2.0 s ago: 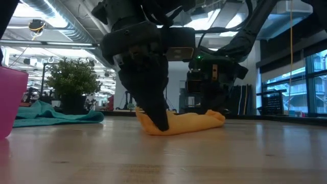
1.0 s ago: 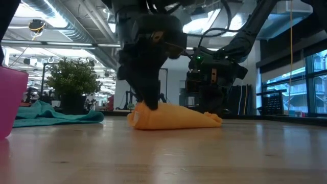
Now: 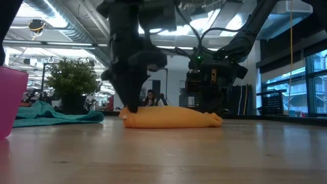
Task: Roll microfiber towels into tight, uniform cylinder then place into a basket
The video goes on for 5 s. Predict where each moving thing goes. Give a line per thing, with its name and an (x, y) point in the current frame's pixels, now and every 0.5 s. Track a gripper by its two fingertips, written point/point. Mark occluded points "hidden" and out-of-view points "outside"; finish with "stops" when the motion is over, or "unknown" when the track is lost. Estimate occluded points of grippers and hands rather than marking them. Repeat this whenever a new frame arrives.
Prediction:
robot's left gripper: (132, 112)/(132, 112) (129, 123)/(129, 123) (129, 124)/(129, 124) (128, 125)/(128, 125) (129, 125)/(129, 125) (129, 125)/(129, 125) (129, 125)/(129, 125) (128, 125)/(128, 125) (129, 125)/(129, 125) (130, 125)/(131, 125) (126, 125)/(134, 125)
robot's right gripper: (204, 129)/(204, 130) (200, 125)/(200, 126) (195, 119)/(196, 125) (197, 98)/(196, 102) (214, 70)/(211, 73) (233, 61)/(226, 64) (227, 70)/(219, 71) stops

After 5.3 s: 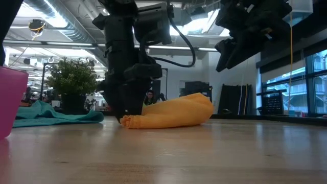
orange microfiber towel: (173, 113) (169, 113) (169, 112) (184, 113) (192, 125) stops
robot's left gripper: (122, 124)/(135, 125) (115, 114)/(132, 114) (118, 96)/(136, 92) (136, 78)/(153, 67) (149, 61)/(161, 39) (146, 65)/(152, 41) (151, 59)/(159, 21) (164, 48)/outside (164, 48)/outside (164, 49)/(179, 4) (163, 50)/(177, 6)
robot's right gripper: (227, 68)/(218, 72) (227, 68)/(217, 71) (227, 68)/(217, 71) (227, 68)/(217, 71) (227, 68)/(217, 71) (225, 66)/(216, 70) (244, 63)/(230, 69) (275, 75)/(266, 75) (272, 91)/(256, 91) (263, 136)/(240, 128) (248, 137)/(242, 134)

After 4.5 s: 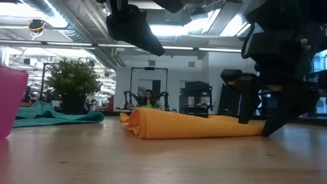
orange microfiber towel: (192, 126) (190, 125) (188, 121) (185, 116) (183, 114) (181, 113) (179, 111) (174, 112) (169, 113) (165, 112) (161, 111)
robot's left gripper: (164, 49)/(179, 4) (163, 50)/(177, 6) (159, 81)/(174, 64) (156, 93)/(169, 85) (152, 106)/(164, 109) (151, 114)/(164, 120) (146, 118)/(152, 121) (136, 123)/(137, 123) (139, 125)/(139, 125) (139, 125)/(139, 125) (152, 99)/(152, 99)
robot's right gripper: (263, 136)/(240, 128) (248, 137)/(242, 134) (247, 135)/(246, 135) (245, 118)/(244, 118) (229, 96)/(228, 97) (227, 96)/(227, 97) (226, 96)/(225, 96) (220, 97)/(220, 97) (208, 96)/(208, 96) (199, 120)/(199, 120) (203, 123)/(203, 124)

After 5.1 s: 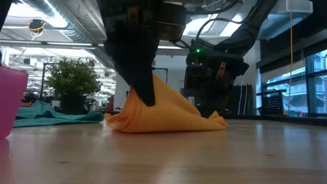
orange microfiber towel: (160, 111) (168, 111) (175, 110) (175, 110) (170, 112) (165, 114) (165, 116) (167, 117) stops
robot's left gripper: (149, 100)/(149, 100) (137, 112)/(137, 112) (136, 112)/(136, 112) (137, 112)/(137, 112) (137, 113)/(137, 113) (137, 113)/(137, 113) (133, 117)/(133, 117) (129, 127)/(129, 127) stops
robot's right gripper: (203, 121)/(203, 121) (215, 109)/(215, 110) (234, 104)/(234, 105) (220, 93)/(220, 94) (213, 114)/(213, 116) (212, 127)/(213, 128) (213, 130)/(214, 131) (208, 124)/(208, 125) (202, 117)/(202, 124) (198, 91)/(198, 98) (202, 97)/(196, 101)

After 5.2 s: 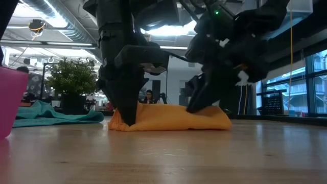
robot's left gripper: (128, 128)/(128, 128) (129, 128)/(129, 128) (123, 121)/(126, 121) (135, 77)/(138, 74) (134, 111)/(137, 110) (133, 125)/(136, 126) (133, 126)/(136, 127) (133, 126)/(136, 127) (137, 126)/(140, 126) stops
robot's right gripper: (193, 110)/(188, 112) (189, 126)/(185, 126) (188, 125)/(184, 125) (188, 125)/(185, 126) (188, 125)/(184, 125) (188, 124)/(184, 125) (188, 123)/(184, 124) (215, 95)/(208, 95) (246, 107)/(233, 105) (243, 123)/(223, 116) (226, 117)/(210, 108)

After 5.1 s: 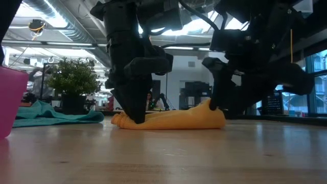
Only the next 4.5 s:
orange microfiber towel: (171, 118) (173, 118) (171, 121) (172, 121) (173, 119) (176, 115) (179, 115) (175, 116) (167, 115) (180, 113)
robot's left gripper: (137, 126)/(140, 126) (137, 126)/(140, 127) (139, 126)/(143, 126) (140, 126)/(143, 126) (141, 126)/(145, 126) (142, 126)/(145, 126) (146, 126)/(147, 126) (147, 125)/(147, 126) (146, 125)/(146, 126) (143, 127)/(141, 127)
robot's right gripper: (230, 118)/(213, 110) (224, 114)/(209, 104) (225, 135)/(211, 125) (216, 130)/(216, 130) (219, 119)/(219, 118) (213, 101)/(212, 102) (212, 100)/(212, 101) (206, 102)/(206, 103) (191, 98)/(191, 99) (215, 98)/(215, 98)

